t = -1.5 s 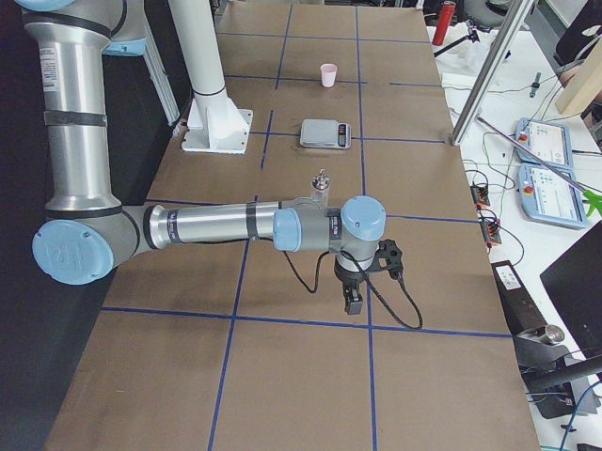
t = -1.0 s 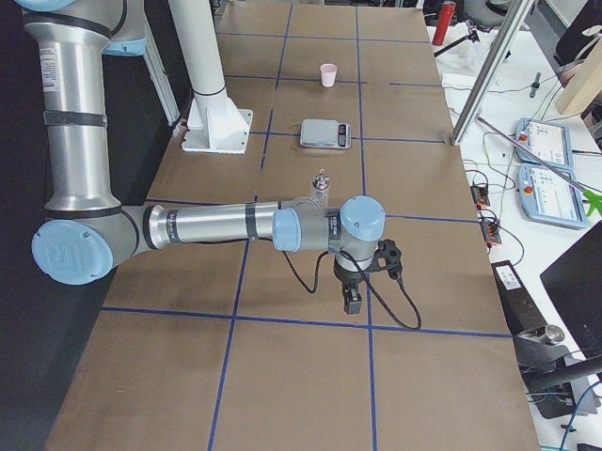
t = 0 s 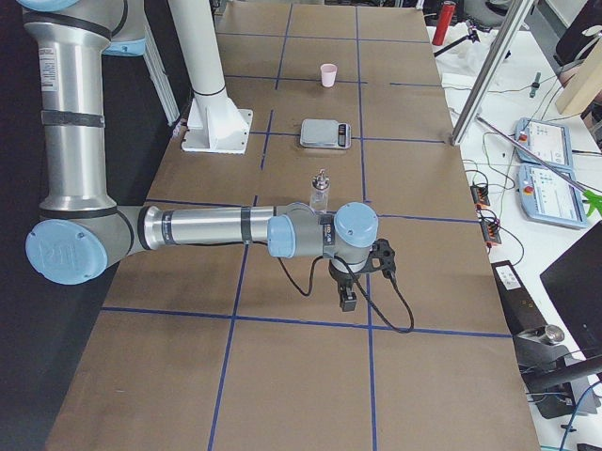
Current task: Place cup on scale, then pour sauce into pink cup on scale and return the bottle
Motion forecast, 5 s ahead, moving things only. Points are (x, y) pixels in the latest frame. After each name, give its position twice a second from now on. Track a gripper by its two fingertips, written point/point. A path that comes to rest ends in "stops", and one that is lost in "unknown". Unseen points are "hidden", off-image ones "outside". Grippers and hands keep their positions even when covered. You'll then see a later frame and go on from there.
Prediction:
pink cup: (328, 75) (328, 75) (328, 75) (328, 75) (328, 75) (328, 75) (331, 76) (335, 76) (331, 89) (328, 103) (324, 117)
robot's left gripper: outside/(341, 3) (340, 29)/(339, 34) (332, 52)/(332, 59) (330, 56)/(331, 64) (327, 60)/(328, 68) (324, 66)/(324, 73) (324, 71)/(324, 72) (333, 72)/(333, 72) (326, 92)/(326, 92) (323, 110)/(323, 111) (320, 113)/(320, 114)

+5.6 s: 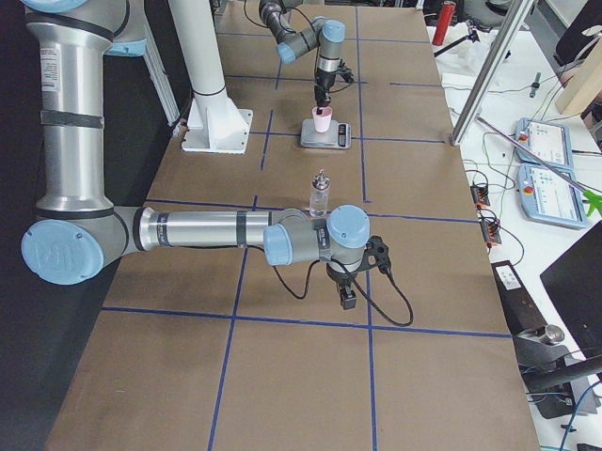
robot's left gripper: (318, 114)/(319, 115) (318, 113)/(319, 116) (321, 95)/(324, 100) (326, 61)/(330, 63) (327, 56)/(331, 59) (330, 55)/(333, 58) (340, 44)/(341, 48) (342, 39)/(342, 45) stops
robot's right gripper: (335, 272)/(344, 302) (335, 272)/(344, 302) (337, 266)/(346, 296) (339, 229)/(346, 258) (325, 171)/(328, 197) (308, 152)/(308, 175) (303, 166)/(302, 186) (306, 175)/(304, 194) (312, 183)/(311, 202) (313, 191)/(313, 211) (312, 193)/(312, 213)

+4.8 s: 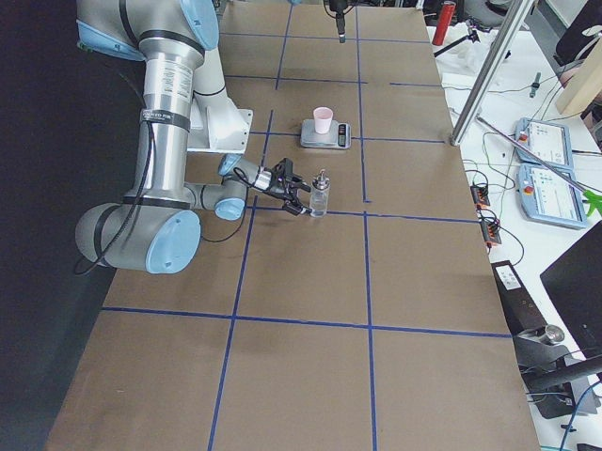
clear glass sauce bottle with metal spout: (320, 195) (320, 195) (320, 195) (320, 195) (320, 195) (320, 195) (321, 194) (322, 193) (325, 177) (330, 153) (335, 132)
robot's right gripper: (312, 192)/(312, 212) (312, 193)/(312, 213) (311, 194)/(312, 212) (310, 194)/(312, 212) (313, 194)/(315, 212) (319, 191)/(322, 209) (324, 190)/(326, 208) (326, 189)/(329, 205) (331, 180)/(335, 192) (338, 161)/(342, 170) (341, 132)/(345, 138)

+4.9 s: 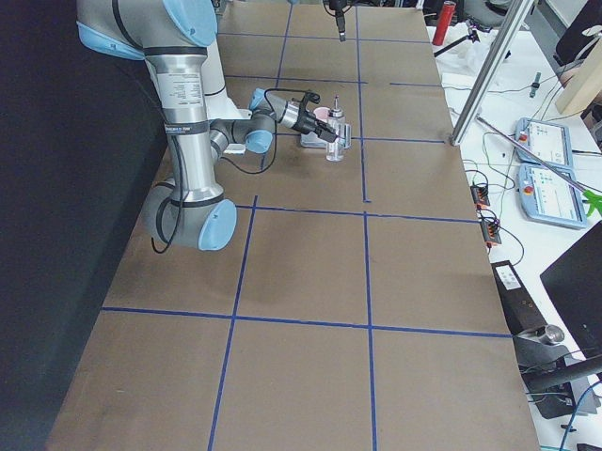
clear glass sauce bottle with metal spout: (335, 133) (335, 127) (334, 121) (334, 118) (336, 119) stops
robot's right gripper: (341, 136)/(345, 142) (338, 119)/(342, 123) (337, 123)/(344, 123) (339, 128)/(346, 120) (339, 133)/(347, 122) (340, 133)/(348, 120) stops

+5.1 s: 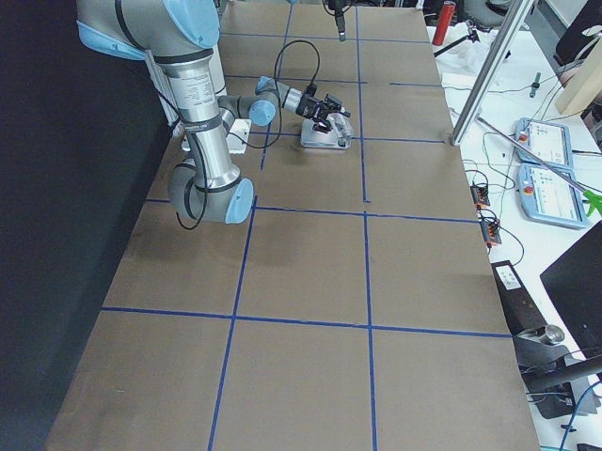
clear glass sauce bottle with metal spout: (339, 122) (335, 124) (331, 126) (332, 142) (332, 158) (332, 173) (332, 183) (332, 186) stops
robot's right gripper: (343, 131)/(350, 118) (339, 132)/(345, 124) (337, 134)/(342, 133) (339, 146)/(342, 151) (342, 158)/(341, 169) (340, 173)/(338, 186) (340, 184)/(338, 197) stops

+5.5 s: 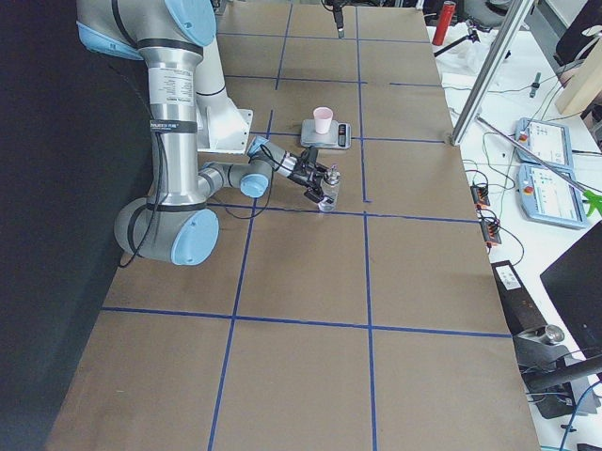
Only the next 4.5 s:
robot's left gripper: (340, 31)/(342, 38) (340, 30)/(341, 38) (339, 29)/(340, 36) (338, 27)/(339, 35) (338, 29)/(339, 37) (350, 13)/(347, 23) outside/(353, 0) outside outside outside
robot's right gripper: (337, 184)/(334, 202) (335, 181)/(332, 199) (327, 180)/(325, 199) (311, 181)/(309, 200) (299, 205)/(297, 227) (300, 237)/(300, 261) (333, 265)/(337, 293) (378, 269)/(387, 300) (361, 267)/(374, 299) (344, 257)/(360, 287)

